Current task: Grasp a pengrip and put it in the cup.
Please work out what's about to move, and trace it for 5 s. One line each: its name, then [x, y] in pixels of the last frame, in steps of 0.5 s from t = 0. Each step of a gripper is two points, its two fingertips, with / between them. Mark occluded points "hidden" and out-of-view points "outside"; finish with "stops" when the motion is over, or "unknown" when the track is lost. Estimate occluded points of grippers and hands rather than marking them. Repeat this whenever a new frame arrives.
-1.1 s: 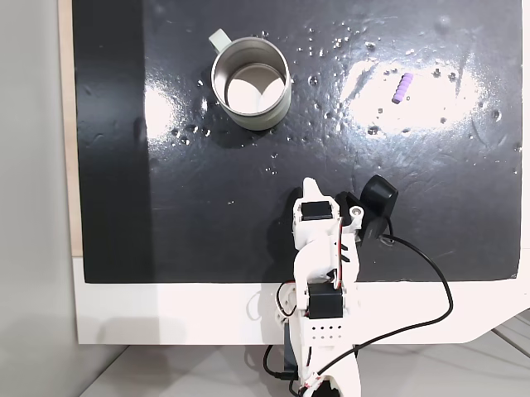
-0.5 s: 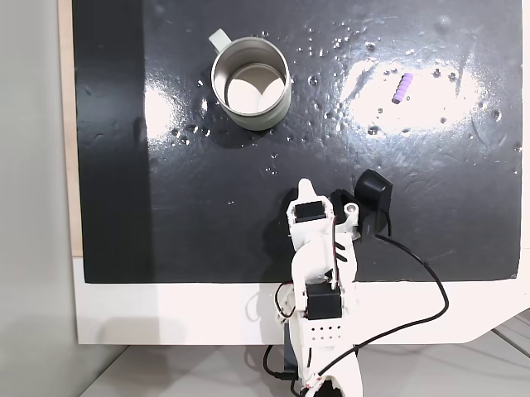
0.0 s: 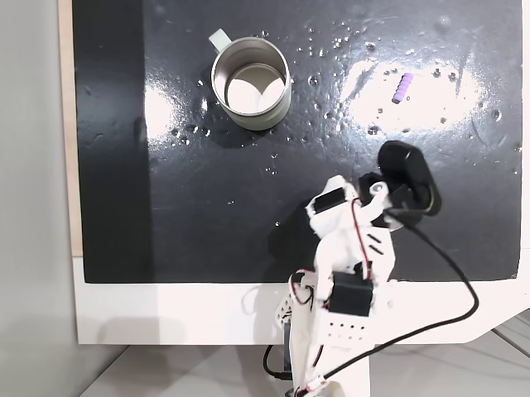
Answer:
gripper: [345, 178]/[345, 178] [401, 148]/[401, 148] [406, 116]/[403, 111] [405, 106]/[381, 90] [421, 105]/[394, 93] [428, 90]/[401, 77] [414, 94]/[388, 83] [408, 95]/[406, 94] [421, 77]/[420, 76] [350, 45]/[348, 44] [260, 74]/[259, 72]

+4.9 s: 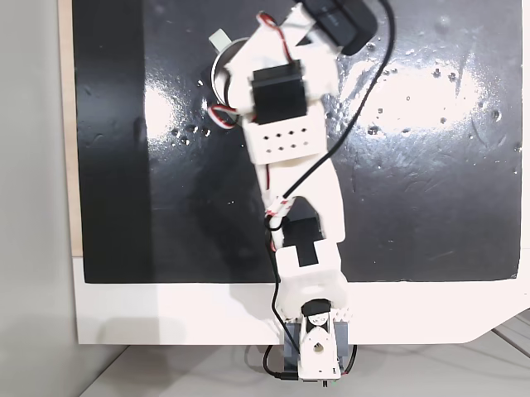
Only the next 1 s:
gripper: [272, 68]/[271, 67] [236, 87]/[234, 85] [238, 89]/[202, 53]

